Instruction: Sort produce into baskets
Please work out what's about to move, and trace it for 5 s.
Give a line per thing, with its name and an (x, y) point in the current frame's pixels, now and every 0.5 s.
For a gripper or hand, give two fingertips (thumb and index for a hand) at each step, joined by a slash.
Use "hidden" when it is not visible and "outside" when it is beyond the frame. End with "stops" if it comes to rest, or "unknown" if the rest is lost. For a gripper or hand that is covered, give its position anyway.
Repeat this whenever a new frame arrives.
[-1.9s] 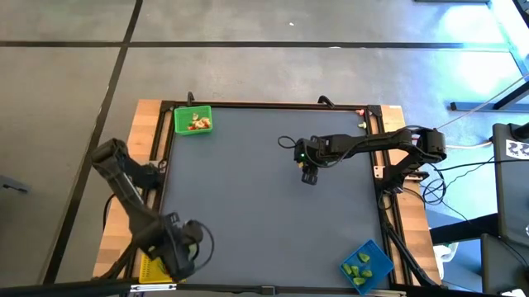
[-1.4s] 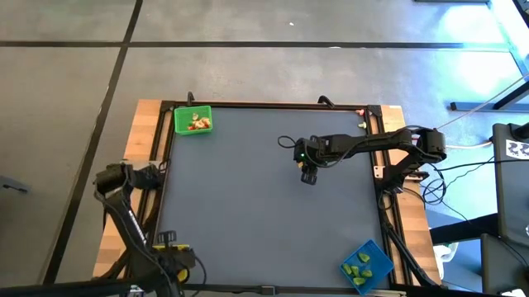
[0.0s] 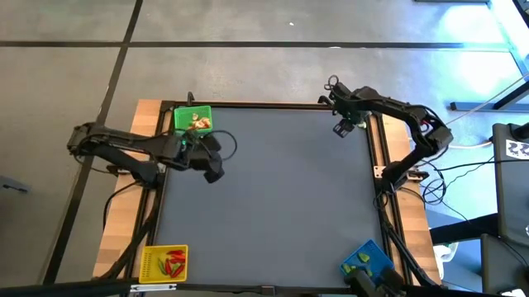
pale garlic clove: (362, 125) (362, 125) (362, 125) (362, 125) hidden hidden hidden (260, 172) (259, 177) (259, 179) (235, 197)
hand on the right: outside (391, 293)/(401, 288) (386, 285)/(397, 279) (385, 285)/(395, 279) outside outside outside outside outside outside outside
robot's left gripper: (211, 146)/(216, 155) (223, 153)/(228, 162) (224, 154)/(228, 163) (224, 154)/(228, 164) (224, 154)/(228, 164) (229, 154)/(233, 163) (248, 156)/(252, 165) (260, 172)/(263, 183) (263, 175)/(264, 181) (261, 178)/(262, 182) (239, 196)/(239, 199)
robot's right gripper: (347, 126)/(354, 120) (355, 130)/(360, 123) (361, 130)/(363, 124) (361, 130)/(362, 127) (349, 122)/(349, 121) (321, 122)/(321, 122) (270, 146)/(270, 145) (260, 176)/(260, 176) (259, 180)/(259, 179) (260, 183)/(259, 176) (277, 185)/(274, 174)

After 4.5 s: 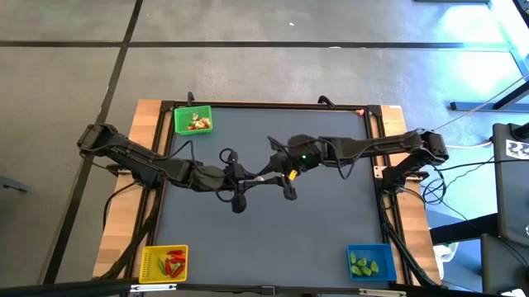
pale garlic clove: (259, 179) (235, 197) hidden hidden hidden hidden hidden hidden (186, 242) (199, 201) (198, 138)
robot's left gripper: (261, 178)/(262, 182) (239, 196)/(239, 199) (204, 227)/(204, 230) (172, 258)/(172, 261) (164, 263)/(165, 268) (166, 262)/(170, 272) (170, 254)/(176, 262) (175, 256)/(175, 258) (170, 259)/(170, 261) (197, 212)/(197, 213) (201, 145)/(202, 146)
robot's right gripper: (260, 183)/(259, 176) (277, 185)/(274, 174) (278, 189)/(275, 179) (277, 190)/(275, 180) (277, 189)/(275, 178) (278, 186)/(276, 176) (278, 186)/(276, 176) (278, 186)/(276, 176) (283, 187)/(281, 177) (292, 168)/(291, 159) (300, 145)/(301, 136)

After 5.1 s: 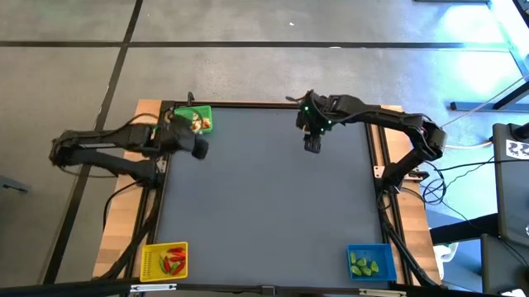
hand on the right: outside outside outside outside outside (377, 281)/(388, 280) (378, 280)/(388, 278) (379, 278)/(388, 275) (380, 275)/(389, 271) stops
robot's left gripper: (198, 136)/(200, 137) (194, 116)/(196, 117) (197, 118)/(199, 119) (193, 119)/(201, 123) (198, 120)/(206, 125) stops
robot's right gripper: (303, 141)/(304, 133) (310, 131)/(314, 123) (311, 129)/(315, 121) (316, 127)/(320, 119) (343, 111)/(349, 104) (353, 110)/(360, 104) (357, 111)/(362, 107) (357, 112)/(360, 108) (357, 114)/(360, 110) stops

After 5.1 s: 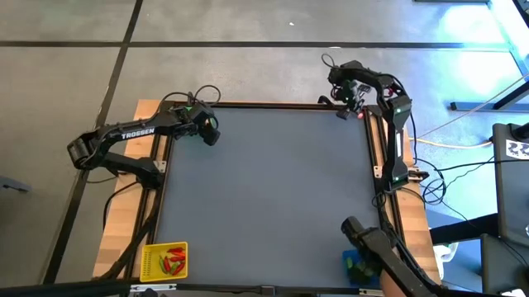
pink garlic clove: (360, 116) (341, 116) hidden hidden (230, 104) (218, 100) (204, 105) (201, 116) (198, 124) stops
hand on the right: (382, 273)/(390, 269) (369, 287)/(378, 284) outside outside outside outside outside outside outside outside outside
robot's left gripper: (201, 121)/(208, 127) (201, 121)/(208, 127) (201, 118)/(208, 124) (197, 117)/(203, 124) (194, 119)/(200, 127) (194, 119)/(200, 127) (195, 119)/(200, 126) (195, 119)/(200, 126) (201, 125)/(206, 133) (215, 142)/(216, 144) (216, 152)/(216, 152)
robot's right gripper: (357, 115)/(357, 115) (339, 116)/(339, 116) (301, 119)/(301, 119) (262, 113)/(262, 113) (233, 103)/(233, 103) (220, 97)/(220, 97) (208, 103)/(208, 103) (205, 116)/(207, 115) (205, 122)/(208, 115) (244, 132)/(244, 131) (271, 149)/(271, 149)

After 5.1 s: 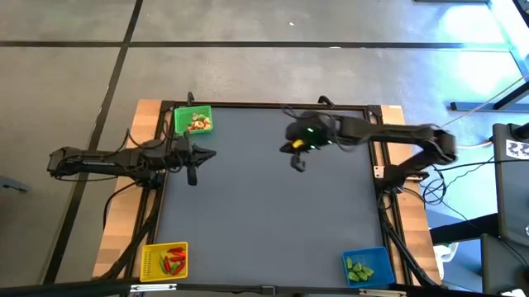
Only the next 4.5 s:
hand on the left: outside outside outside (38, 153)/(42, 161) (41, 101)/(42, 111) (36, 56)/(35, 67) outside outside outside outside
robot's left gripper: (216, 153)/(216, 153) (216, 155)/(216, 155) (216, 153)/(216, 154) (216, 157)/(216, 157) (210, 159)/(210, 159) (209, 164)/(209, 164) stops
robot's right gripper: (278, 150)/(278, 150) (309, 151)/(309, 151) (329, 150)/(329, 149) (335, 156)/(335, 155) stops

